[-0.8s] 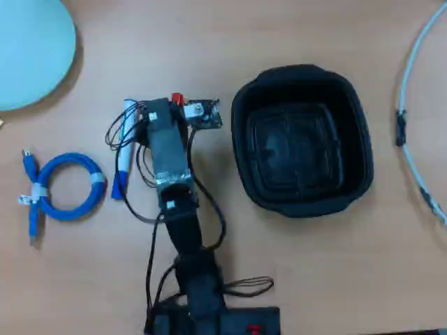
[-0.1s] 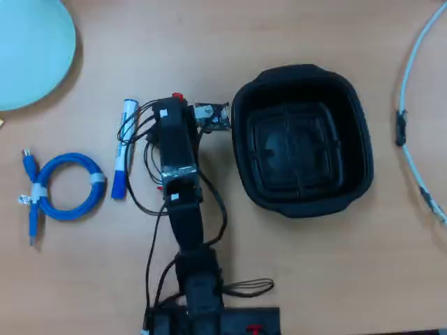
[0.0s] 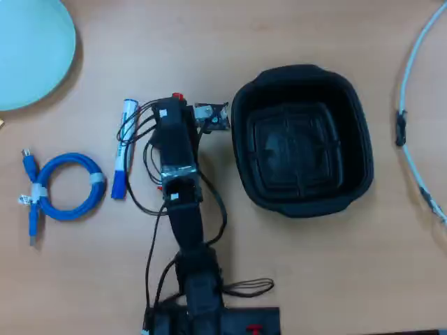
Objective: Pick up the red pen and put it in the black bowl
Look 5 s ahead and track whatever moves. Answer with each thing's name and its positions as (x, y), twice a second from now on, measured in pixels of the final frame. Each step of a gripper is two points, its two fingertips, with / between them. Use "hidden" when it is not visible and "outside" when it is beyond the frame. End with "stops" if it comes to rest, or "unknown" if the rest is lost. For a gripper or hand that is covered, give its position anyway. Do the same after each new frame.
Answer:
red-capped white pen: (170, 142) (172, 142) (168, 146) (164, 149) (148, 141) (143, 134) (161, 127) (200, 123) (247, 130) (280, 140) (304, 149)
black robot gripper: (176, 130)/(180, 158) (166, 132)/(172, 157) (161, 137)/(168, 157) (157, 143)/(164, 158) (145, 133)/(151, 146) (142, 125)/(147, 138) (157, 121)/(161, 135) (193, 119)/(194, 134) (239, 125)/(236, 140) (272, 132)/(267, 146) (297, 138)/(290, 150)

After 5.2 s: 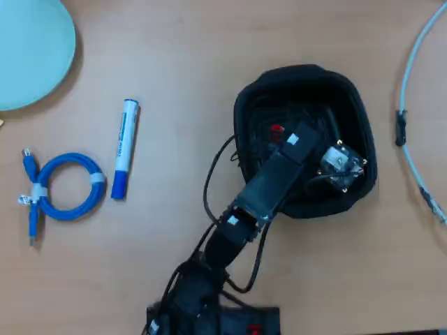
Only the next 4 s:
red-capped white pen: (314, 153) (309, 157) (306, 160) (303, 162) stops
black robot gripper: (307, 140)/(299, 152) (312, 140)/(299, 158) (301, 126)/(289, 149) (291, 112)/(279, 139) (258, 118)/(250, 142) (204, 148)/(203, 158) (200, 157)/(199, 166) (195, 166)/(195, 173) (192, 171)/(193, 177)

